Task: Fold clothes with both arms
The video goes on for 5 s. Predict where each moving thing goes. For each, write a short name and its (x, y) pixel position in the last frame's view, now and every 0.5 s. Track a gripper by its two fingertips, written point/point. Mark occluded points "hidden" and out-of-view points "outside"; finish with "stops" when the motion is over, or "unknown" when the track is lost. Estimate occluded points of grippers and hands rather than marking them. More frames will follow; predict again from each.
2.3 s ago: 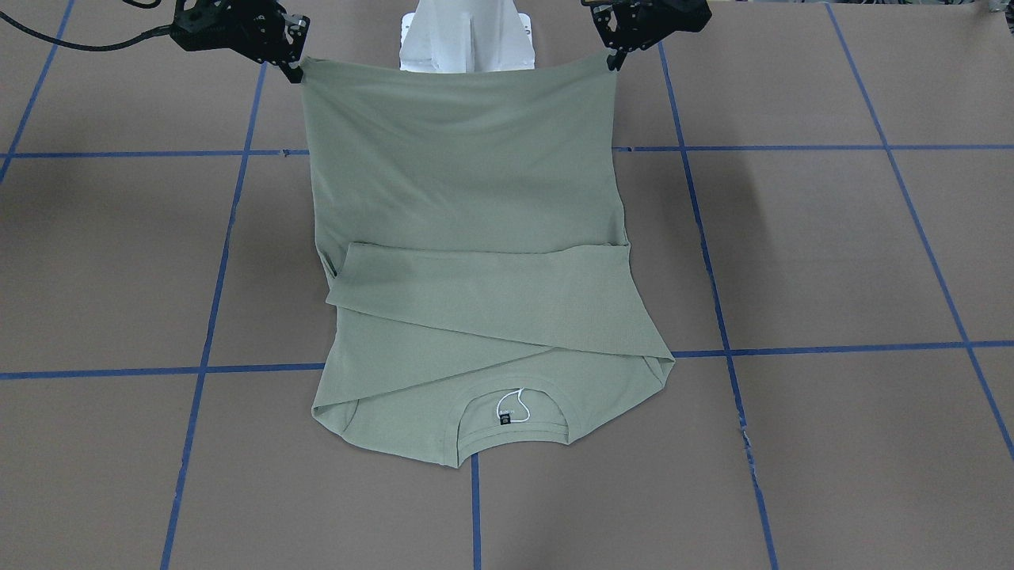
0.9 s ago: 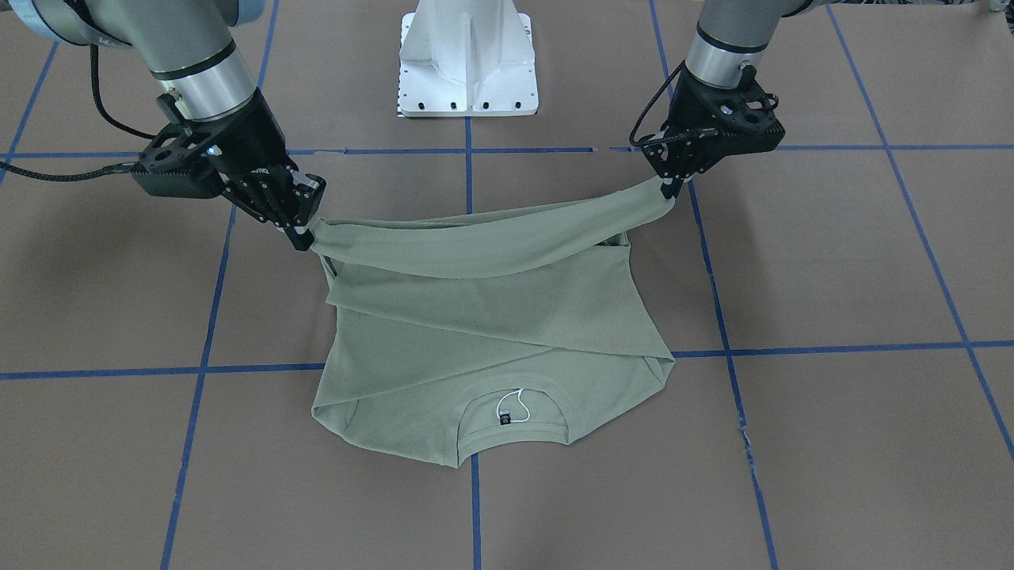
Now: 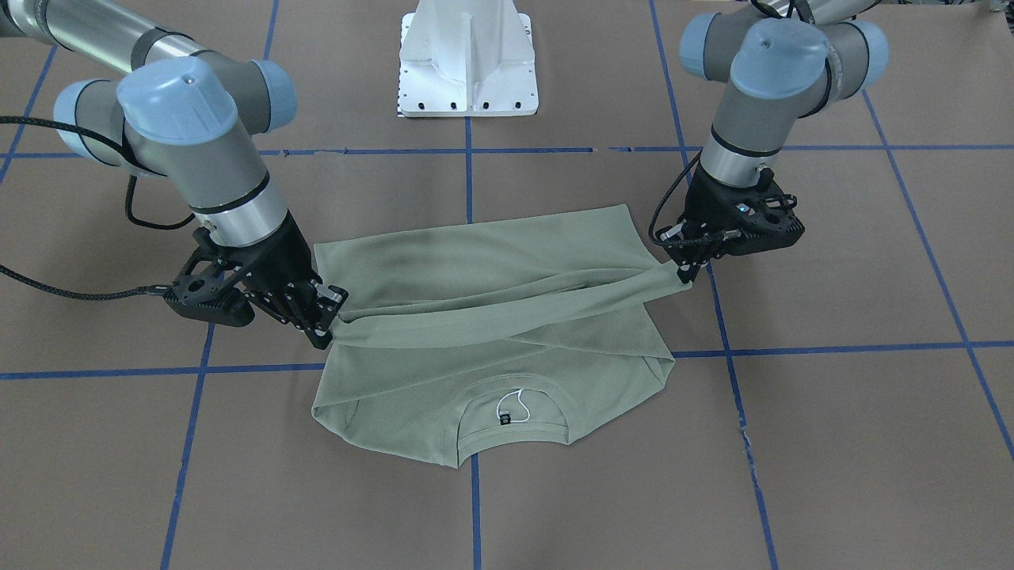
robot's left gripper: (685, 280)/(684, 280) (691, 319)/(690, 319) (692, 338)/(691, 338) (693, 349)/(692, 349) (689, 349)/(688, 349) (688, 349)/(686, 350) (707, 342)/(663, 353) (710, 335)/(655, 347) (703, 312)/(645, 322) (700, 302)/(641, 311) (700, 300)/(641, 309)
robot's right gripper: (324, 346)/(324, 346) (328, 393)/(328, 393) (328, 412)/(328, 412) (326, 429)/(326, 429) (315, 439)/(315, 439) (323, 437)/(322, 437) (349, 436)/(308, 425) (356, 378)/(302, 369) (329, 295)/(279, 290) (339, 284)/(291, 280) (337, 286)/(300, 283)

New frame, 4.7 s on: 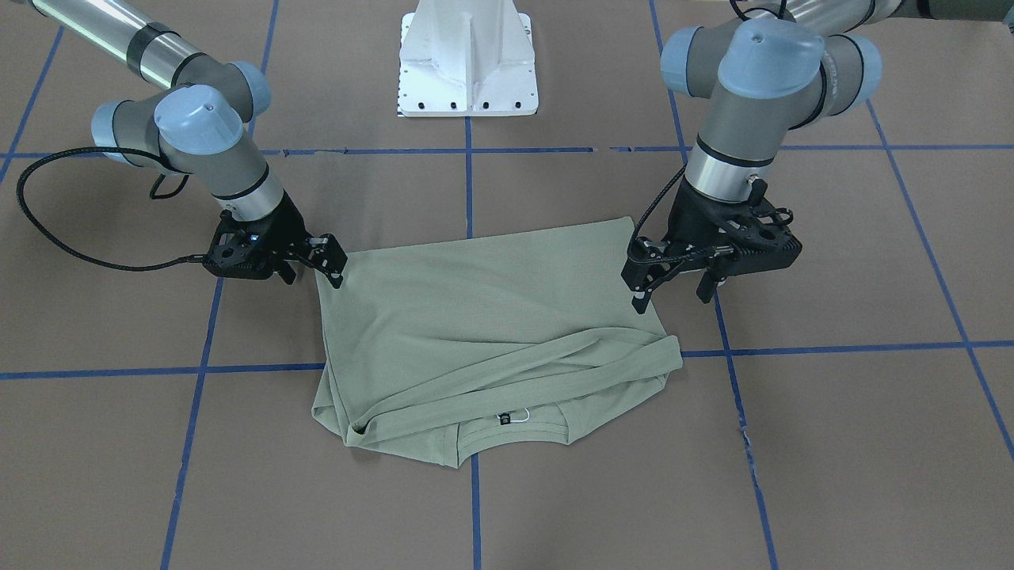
sage green T-shirt: (490, 337) (490, 337) (490, 337) (490, 337) (490, 337) (451, 317) (413, 292) (377, 257) (361, 242) stops
robot's left gripper: (700, 300)/(640, 309) (701, 300)/(642, 309) (703, 300)/(644, 309) (702, 300)/(643, 309) (700, 298)/(640, 306) (698, 294)/(638, 301) (698, 290)/(638, 296) (699, 284)/(638, 290) (695, 280)/(634, 286) (635, 248)/(580, 254) (550, 186)/(505, 195)
robot's right gripper: (339, 285)/(293, 282) (340, 284)/(303, 282) (348, 280)/(314, 278) (336, 277)/(333, 277) (325, 274)/(324, 274) (288, 241)/(287, 241) (251, 181)/(250, 181) (246, 116)/(245, 116) (254, 94)/(235, 95) (249, 117)/(202, 122) (230, 129)/(184, 138)

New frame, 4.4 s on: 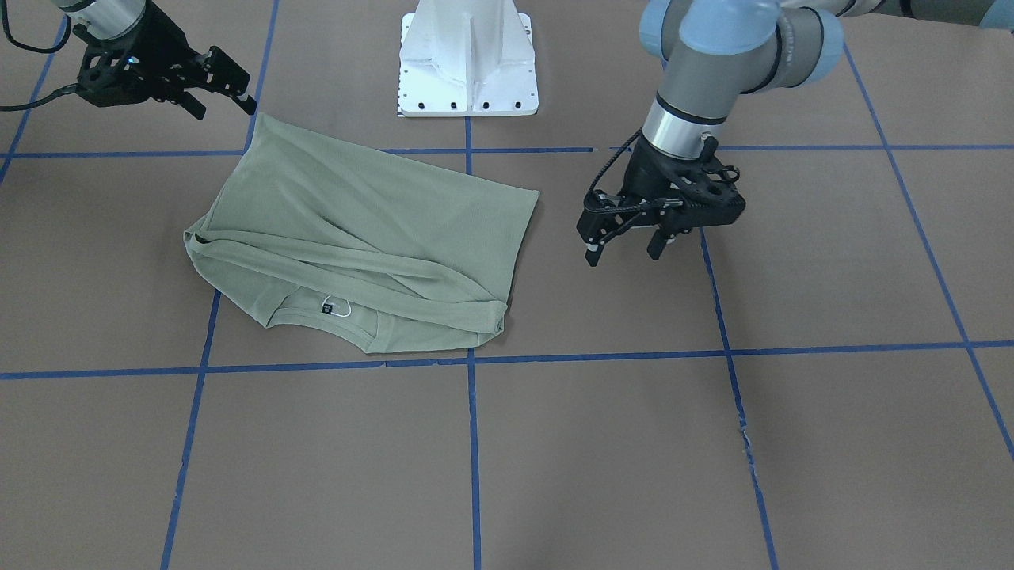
sage green T-shirt: (361, 242) (361, 242) (361, 242) (361, 242) (361, 242) (361, 242) (364, 244) (367, 247) (379, 256) (414, 281) (448, 306)
robot's left gripper: (650, 258)/(593, 263) (555, 190)/(509, 199) (544, 190)/(501, 203) (542, 196)/(501, 212) (543, 195)/(502, 210) (539, 194)/(504, 207) (528, 200)/(517, 205) (525, 203)/(523, 204) (548, 232)/(546, 233) (591, 286)/(588, 287) (603, 378)/(601, 379)
robot's right gripper: (253, 113)/(207, 117) (231, 129)/(184, 137) stops

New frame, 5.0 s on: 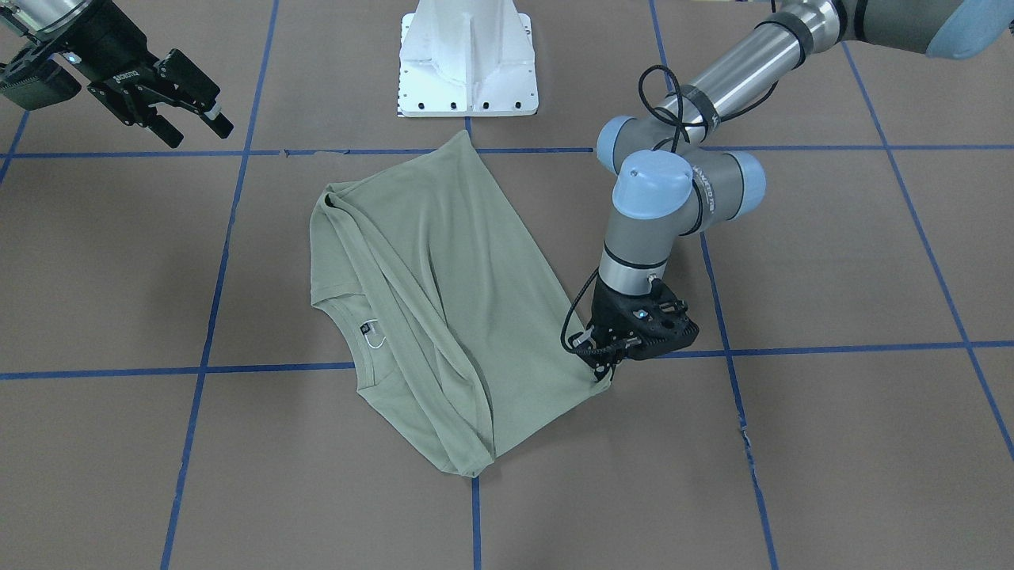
sage green T-shirt: (448, 306) (457, 331) (465, 357) (469, 364) stops
robot's left gripper: (603, 378)/(601, 379) (590, 453)/(588, 454) (578, 491)/(573, 492) (603, 491)/(555, 497) (641, 451)/(579, 454) (674, 377)/(613, 377) (702, 323)/(638, 319) (710, 308)/(647, 305) stops
robot's right gripper: (229, 136)/(183, 145) (227, 139)/(181, 148) (227, 140)/(180, 148) (230, 143)/(183, 152) (247, 161)/(198, 169) (329, 192)/(271, 199) (411, 216)/(353, 226) (435, 219)/(383, 234) (443, 235)/(403, 248) (431, 244)/(412, 251) (424, 243)/(406, 249)

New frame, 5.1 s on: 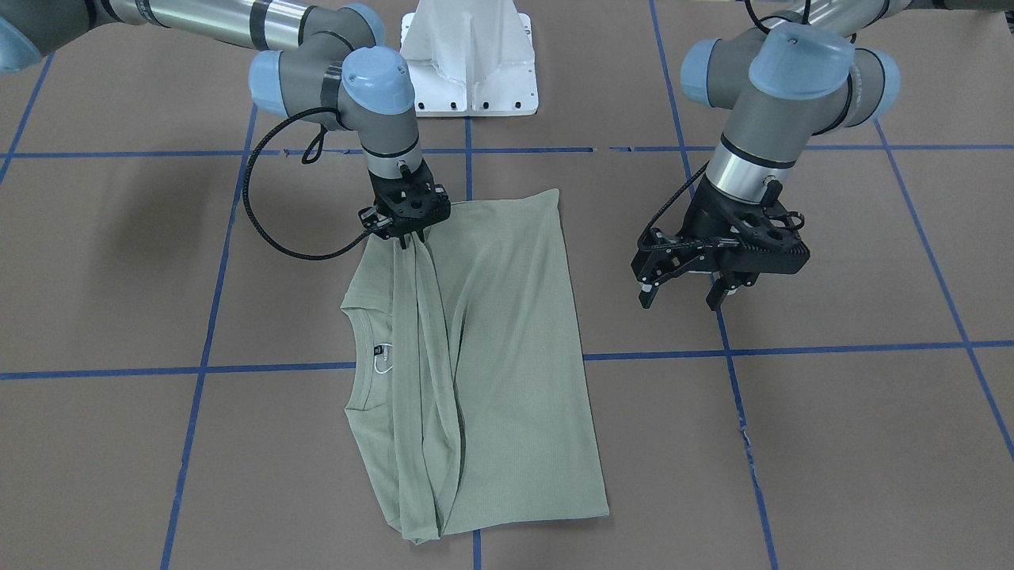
robot's left gripper: (708, 308)/(646, 304) (707, 308)/(645, 305) (706, 309)/(644, 306) (704, 310)/(642, 307) (702, 309)/(639, 305) (692, 291)/(628, 282) (683, 279)/(617, 266) (682, 276)/(615, 262) (680, 270)/(613, 255) stops
robot's right gripper: (420, 241)/(403, 247) (405, 242)/(404, 242) (376, 224)/(375, 225) (353, 211)/(335, 215) (372, 217)/(315, 227) (406, 290)/(345, 301) (413, 388)/(349, 400) (430, 438)/(369, 450) (425, 458)/(403, 462) (420, 469)/(414, 470) (443, 467)/(416, 474)

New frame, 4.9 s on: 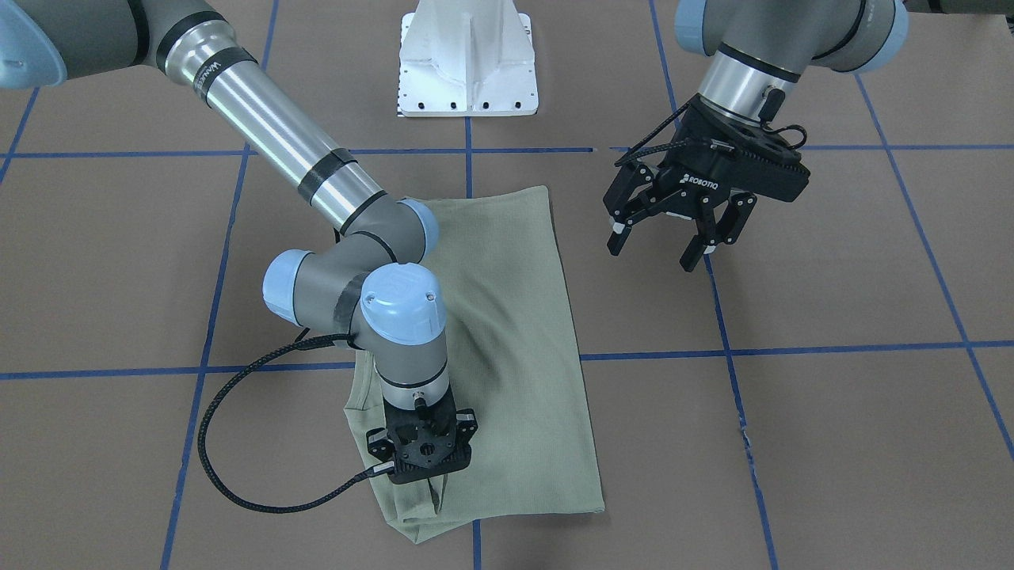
robot's right gripper: (435, 470)/(420, 473) (451, 464)/(411, 474) (444, 466)/(409, 474) (440, 467)/(405, 474) (448, 465)/(415, 473) (445, 464)/(413, 472) (433, 469)/(424, 471) (414, 487)/(413, 488) (347, 509)/(346, 509) (357, 505)/(328, 514) (398, 470)/(326, 493)

